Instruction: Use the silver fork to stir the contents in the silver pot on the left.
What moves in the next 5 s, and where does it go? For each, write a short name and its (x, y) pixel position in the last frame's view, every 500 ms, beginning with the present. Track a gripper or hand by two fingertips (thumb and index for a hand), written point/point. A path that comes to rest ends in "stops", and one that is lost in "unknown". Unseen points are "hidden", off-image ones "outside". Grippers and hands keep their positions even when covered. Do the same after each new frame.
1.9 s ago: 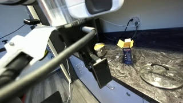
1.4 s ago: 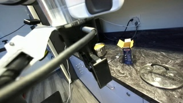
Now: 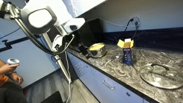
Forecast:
silver fork: (112, 60) (112, 60) (112, 60) (112, 60) (112, 60) (112, 60) (112, 60) (112, 60) (112, 59) (111, 58) (103, 54)
hand on the left: (19, 65)/(15, 68) (15, 70)/(11, 74) (11, 76)/(7, 80) (8, 79)/(4, 84) outside outside outside outside outside outside outside
gripper: (89, 57)/(84, 51) (88, 59)/(84, 54) (92, 56)/(88, 52) (99, 53)/(95, 51) (106, 59)/(102, 56) (108, 61)/(103, 57) (108, 62)/(103, 58) (108, 63)/(104, 59) (109, 64)/(107, 62) (108, 62)/(107, 61) (98, 56)/(98, 56)

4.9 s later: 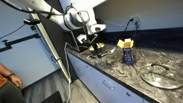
silver fork: (105, 54) (92, 52) (83, 49) (78, 46) (76, 44) (78, 42) (84, 37) (88, 40) (91, 43) (92, 44) (94, 45)
hand on the right: (18, 86)/(20, 86) (19, 86)/(21, 86) (20, 85)/(22, 86) (20, 85)/(22, 85) (20, 84)/(22, 85) (20, 85)/(23, 85) (22, 83)/(24, 84) stops
gripper: (101, 57)/(100, 56) (84, 53)/(84, 53) (79, 54)/(79, 53) (69, 46)/(69, 45) (71, 41)/(72, 40) (74, 40)/(74, 39) (80, 33)/(81, 32) (89, 36)/(90, 35) (91, 38)/(92, 38) (93, 39)/(94, 39) (96, 41)/(97, 41)

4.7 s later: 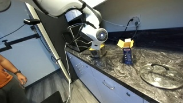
silver fork: (93, 45) (94, 46) (94, 46) (93, 45) (93, 45) (93, 44) (94, 45) (93, 45) (90, 44) stops
gripper: (94, 41)/(95, 40) (97, 42)/(98, 41) (96, 43)/(97, 42) (95, 43)/(96, 43) (98, 44)/(99, 43) (98, 43)/(99, 42) (94, 41)/(95, 41) (94, 44)/(95, 43) (89, 42)/(90, 42) (83, 42)/(84, 41) (82, 42)/(82, 40)

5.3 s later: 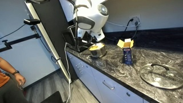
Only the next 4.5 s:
silver fork: (92, 43) (103, 43) (113, 42) (118, 43) (116, 47) (114, 52) (110, 55) (109, 58) (109, 60) (109, 61)
gripper: (88, 43)/(88, 42) (98, 45)/(97, 44) (109, 45)/(108, 44) (114, 47)/(113, 46) (117, 53)/(116, 53) (112, 55)/(111, 55) (107, 58)/(106, 58) (107, 60)/(106, 60) (106, 61)/(103, 61) (108, 55)/(100, 55)

